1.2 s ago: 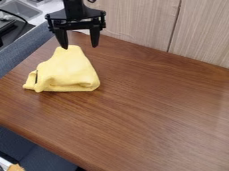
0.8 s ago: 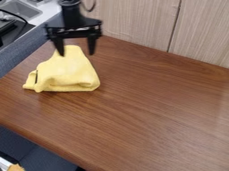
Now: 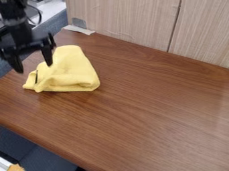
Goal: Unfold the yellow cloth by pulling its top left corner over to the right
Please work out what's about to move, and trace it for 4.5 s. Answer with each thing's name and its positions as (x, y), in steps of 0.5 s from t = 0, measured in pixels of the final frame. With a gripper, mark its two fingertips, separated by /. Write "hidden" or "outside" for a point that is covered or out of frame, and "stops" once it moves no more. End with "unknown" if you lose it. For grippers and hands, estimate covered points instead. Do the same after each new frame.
yellow cloth: (65, 72) (65, 72) (64, 73) (62, 73) (63, 72) (70, 70) (86, 67) (93, 73) (95, 74) (98, 75)
black robot gripper: (21, 73)/(50, 66) (22, 86)/(47, 79) (26, 91)/(40, 87) (30, 88)/(36, 86) (38, 72)/(43, 71) (66, 47)/(70, 46) (114, 55)/(119, 54) (135, 73)/(142, 72) (129, 66)/(145, 64) (123, 59)/(148, 55)

